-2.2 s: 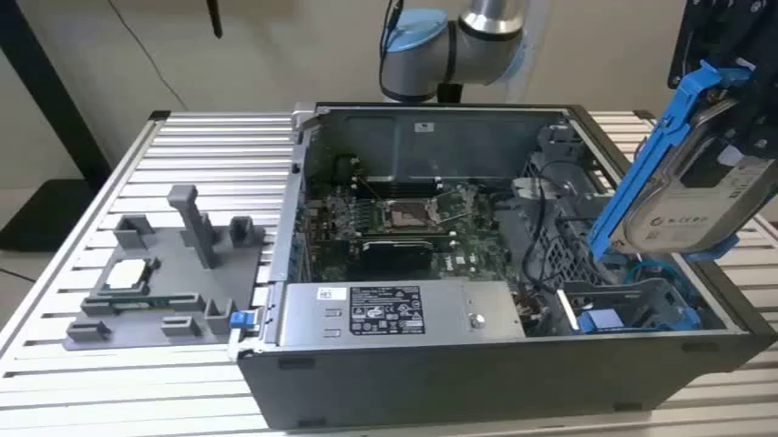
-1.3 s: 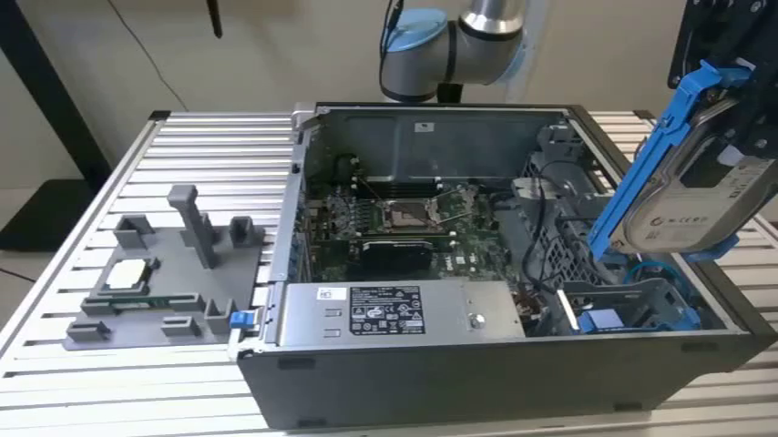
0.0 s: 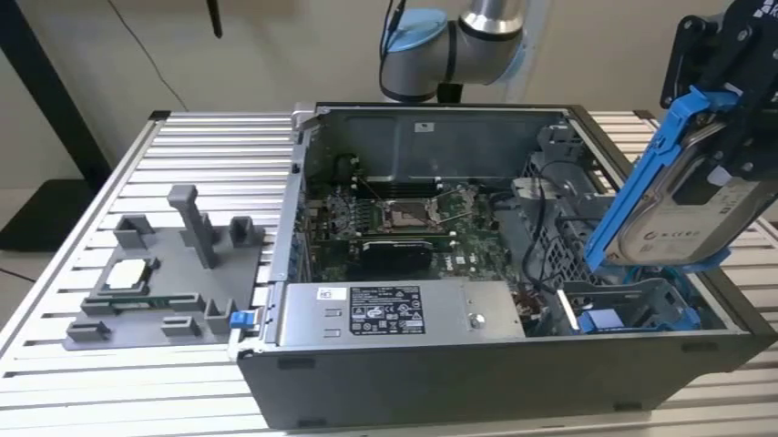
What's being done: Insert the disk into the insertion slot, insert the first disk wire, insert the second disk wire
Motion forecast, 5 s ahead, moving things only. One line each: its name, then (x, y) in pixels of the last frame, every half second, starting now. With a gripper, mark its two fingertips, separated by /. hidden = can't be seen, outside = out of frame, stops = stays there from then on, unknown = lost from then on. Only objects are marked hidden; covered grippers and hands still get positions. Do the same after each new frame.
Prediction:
hard disk in blue caddy: (689, 186) (685, 193) (680, 200) (677, 205) (675, 208) (673, 210) (672, 212) stops
gripper: (678, 188)/(678, 188) (672, 197)/(672, 197) (668, 202)/(668, 202) (665, 207)/(665, 207) (663, 210)/(663, 210) (662, 211)/(662, 211) (661, 212)/(661, 212) (660, 215)/(660, 215) stops

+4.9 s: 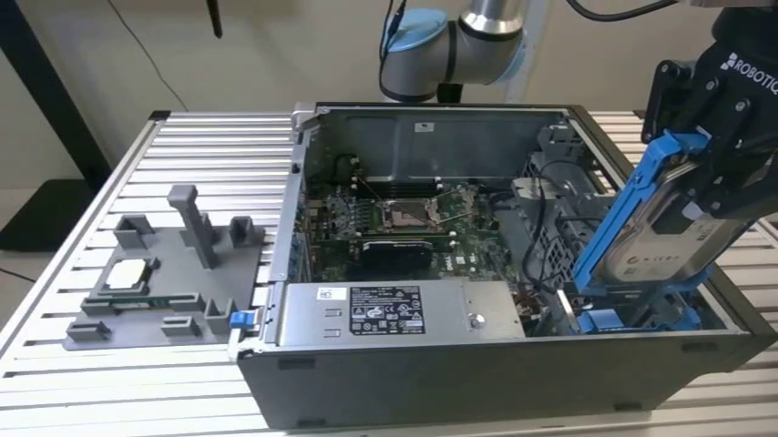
hard disk in blue caddy: (670, 217) (669, 218) (667, 220) (666, 221) (665, 222) (665, 224) (664, 224) (662, 227) (660, 229) (657, 234) (655, 237)
gripper: (657, 218)/(657, 218) (656, 219)/(656, 219) (655, 220)/(655, 220) (655, 222)/(655, 222) (654, 223)/(654, 223) (653, 223)/(653, 223) (653, 224)/(653, 224) (652, 226)/(652, 226) (649, 230)/(649, 230) (646, 234)/(646, 234) (644, 237)/(644, 237)

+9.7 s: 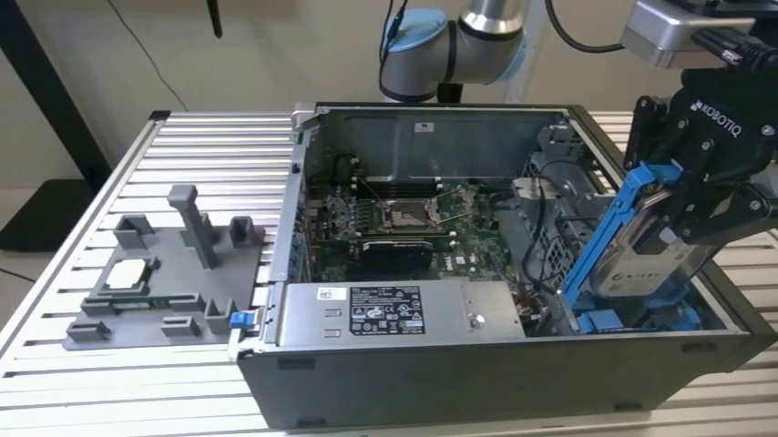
hard disk in blue caddy: (649, 240) (652, 241) (656, 238) (657, 237) (654, 240) (651, 244) (647, 250) (642, 257) (634, 273) (625, 290) (616, 306)
gripper: (638, 240)/(638, 240) (640, 239)/(640, 239) (646, 234)/(646, 234) (645, 236)/(645, 236) (643, 238)/(643, 238) (643, 240)/(643, 240) (638, 243)/(638, 243) (631, 249)/(631, 249) (617, 201)/(672, 275) (620, 189)/(676, 261) (611, 175)/(660, 247)

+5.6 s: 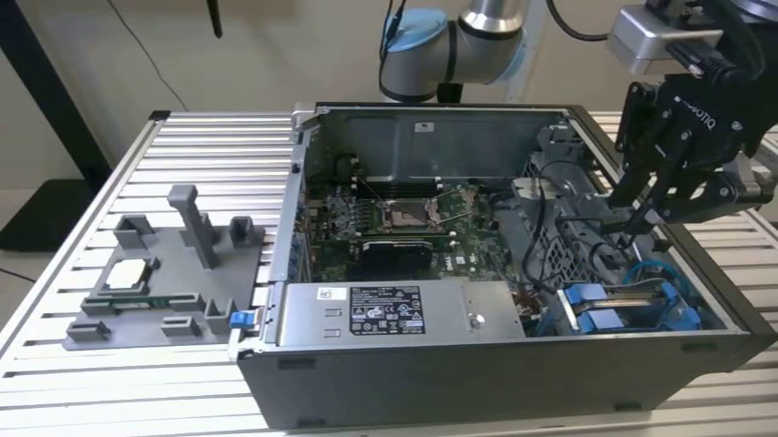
gripper: (612, 174)/(659, 245) (608, 179)/(654, 250) (602, 182)/(646, 253) (601, 184)/(645, 255) (601, 185)/(644, 256) (600, 183)/(642, 254) (604, 199)/(630, 245) (609, 224)/(609, 224) (608, 224)/(608, 224) (609, 225)/(609, 225) (611, 230)/(611, 230)

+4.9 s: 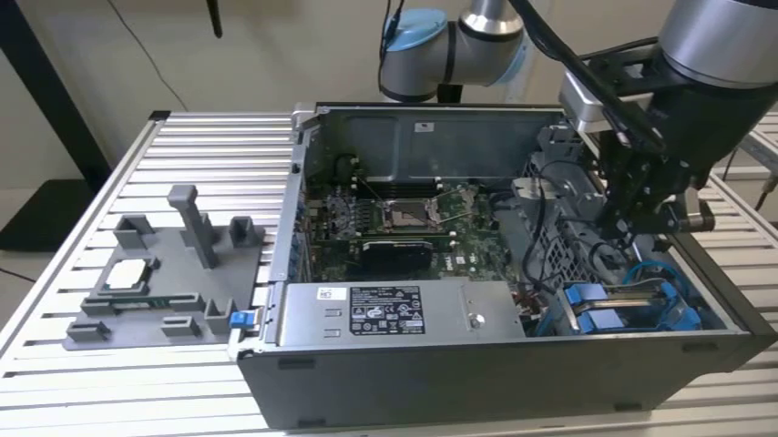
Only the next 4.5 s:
gripper: (610, 229)/(610, 229) (614, 235)/(614, 235) (622, 240)/(622, 240) (633, 244)/(633, 244) (636, 246)/(636, 246) (636, 249)/(636, 249) (641, 253)/(641, 253) (646, 258)/(646, 258) (646, 263)/(646, 263) (653, 266)/(653, 266)

